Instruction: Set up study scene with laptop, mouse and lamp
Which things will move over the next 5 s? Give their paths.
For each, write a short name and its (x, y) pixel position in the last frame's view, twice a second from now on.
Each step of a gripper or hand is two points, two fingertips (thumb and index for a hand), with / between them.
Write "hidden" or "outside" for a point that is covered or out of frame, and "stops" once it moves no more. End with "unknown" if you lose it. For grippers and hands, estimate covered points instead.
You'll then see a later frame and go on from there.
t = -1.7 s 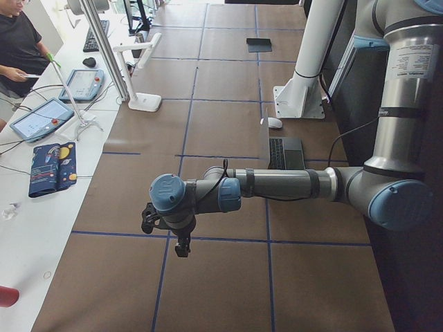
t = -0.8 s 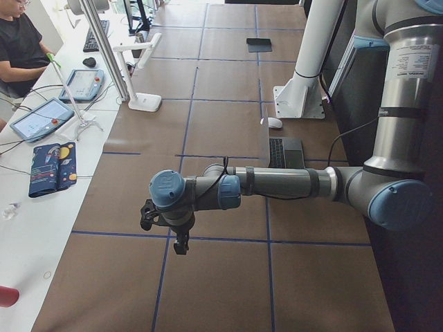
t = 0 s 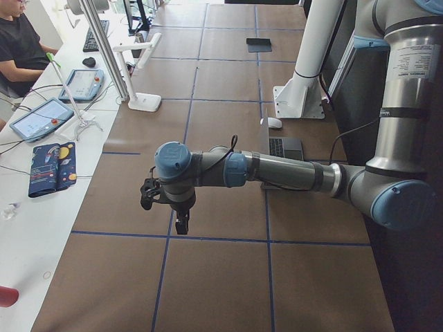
hand on the left: (46, 71)/(48, 73) (46, 71)/(48, 73) (46, 71)/(48, 73) (46, 71)/(48, 73) (46, 71)/(48, 73) (46, 71)/(48, 73) (46, 71)/(48, 73) (46, 69)/(48, 72) (43, 73)/(45, 76) (38, 80)/(39, 84) (32, 88)/(32, 92)
robot's left gripper: (186, 229)/(188, 204) (205, 190)/(201, 167) (231, 152)/(218, 134) (251, 128)/(231, 117) (262, 123)/(241, 117) (271, 121)/(251, 118) (276, 122)/(255, 120) (279, 125)/(259, 124) (282, 129)/(262, 128) (283, 133)/(264, 131) (275, 135)/(263, 134)

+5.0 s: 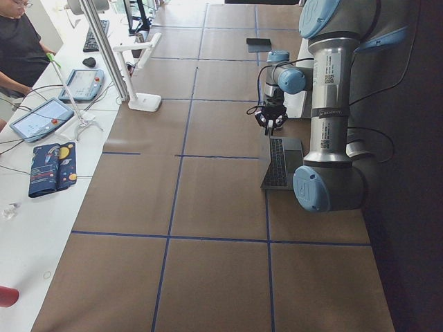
grey laptop: (282, 160) (268, 158) (254, 157) (239, 150) (220, 133) (202, 116) (200, 104) (201, 100) stops
robot's left gripper: (273, 134)/(264, 134) (260, 132)/(259, 132) (248, 129)/(247, 129) (219, 123)/(218, 123) (197, 109)/(196, 109) (187, 89)/(186, 88) (185, 75)/(185, 75) (190, 73)/(189, 73) (190, 72)/(189, 72) (196, 72)/(183, 70) (199, 71)/(183, 67)

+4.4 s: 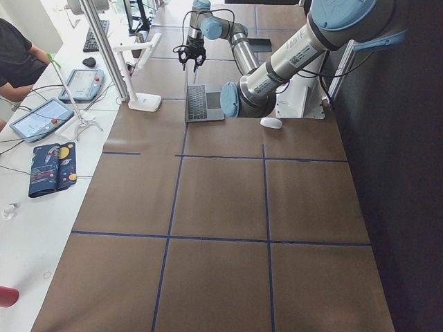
robot's left gripper: (194, 72)/(185, 71) (198, 70)/(182, 67) (210, 77)/(193, 71) (225, 87)/(211, 76) (232, 91)/(219, 80) (235, 91)/(222, 80) (237, 90)/(224, 79) stops
robot's right gripper: outside outside outside (221, 3)/outside (235, 21)/(237, 16) (250, 29)/(250, 24) (255, 37)/(255, 32) (257, 43)/(257, 37) stops

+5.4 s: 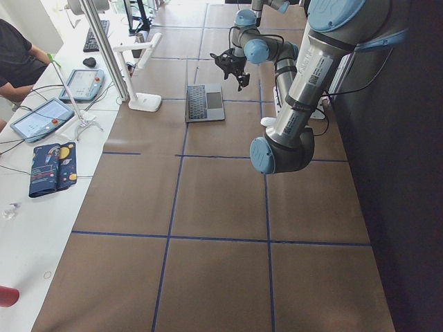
black mouse pad: hidden (245, 55) (233, 61) (221, 67) (212, 71) (209, 72) stops
robot's left gripper: (239, 91)/(226, 80) (239, 91)/(226, 80) (238, 91)/(225, 80) (238, 91)/(225, 80) (238, 90)/(225, 79) (238, 90)/(225, 79) (240, 92)/(228, 81) (250, 97)/(243, 85) (261, 113)/(259, 100) (270, 124)/(268, 111) (276, 126)/(273, 114)
robot's right gripper: (251, 44)/(251, 43) (241, 52)/(241, 52) (231, 58)/(231, 58) (220, 62)/(220, 62) (211, 65)/(211, 65) (207, 67)/(207, 66) (204, 65)/(205, 61) (197, 54)/(200, 49) (197, 40)/(198, 34) (201, 29)/(201, 22) (201, 26)/(201, 19)

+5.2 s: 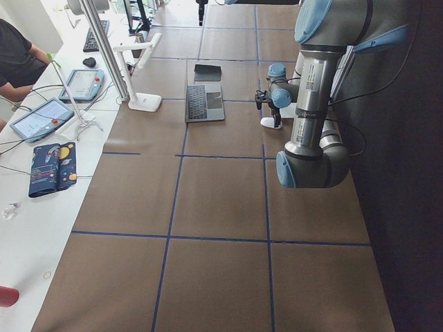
white computer mouse: (271, 122) (271, 122) (271, 122) (270, 122) (267, 119) (265, 116) (250, 102) (236, 87) (221, 71) (215, 68) (210, 65)
robot's left gripper: (276, 127)/(273, 115) (275, 128)/(273, 116) (274, 127)/(272, 118) (273, 127)/(271, 119) (272, 125)/(270, 118) (268, 120)/(266, 112) (255, 108)/(253, 99) (239, 93)/(238, 85) (223, 74)/(223, 66) (215, 68)/(215, 60) (213, 70)/(212, 62)

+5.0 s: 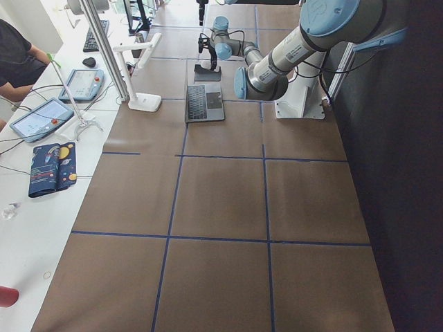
robot's left gripper: (212, 70)/(212, 62) (211, 74)/(210, 66) (210, 71)/(210, 68) (210, 71)/(210, 65) (206, 71)/(206, 60) (196, 82)/(195, 68) (197, 102)/(195, 87) (206, 114)/(203, 98) (207, 126)/(205, 108) (198, 155)/(199, 136) (188, 189)/(192, 169)
robot's right gripper: (201, 26)/(202, 19) (202, 25)/(202, 19) (202, 25)/(202, 18) (202, 25)/(202, 18) (202, 25)/(202, 19) (202, 25)/(202, 18) (202, 25)/(202, 18) (202, 25)/(202, 18) (204, 21)/(204, 14) (209, 15)/(208, 7) (215, 5)/outside

